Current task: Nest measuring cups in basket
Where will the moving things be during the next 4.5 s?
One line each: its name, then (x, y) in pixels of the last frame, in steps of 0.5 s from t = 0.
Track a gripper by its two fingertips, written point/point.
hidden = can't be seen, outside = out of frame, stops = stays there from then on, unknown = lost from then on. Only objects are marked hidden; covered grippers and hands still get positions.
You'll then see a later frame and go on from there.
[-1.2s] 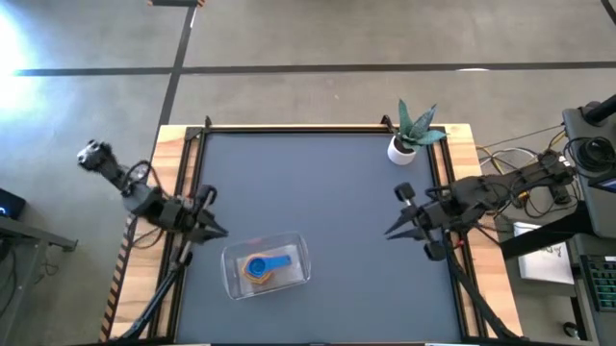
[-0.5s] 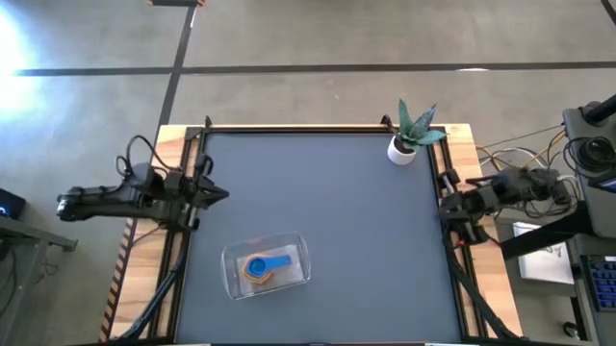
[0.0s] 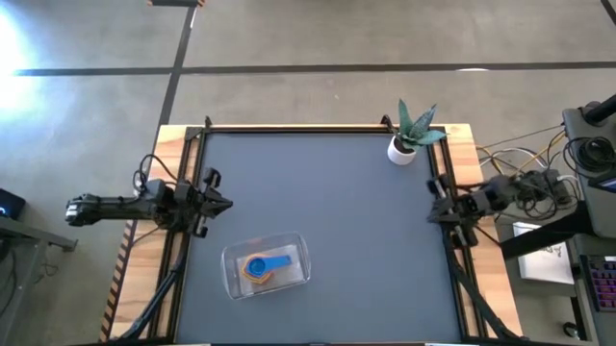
robot's right gripper: (420, 223)/(420, 223) (408, 231)/(408, 231) (396, 227)/(396, 227) stops

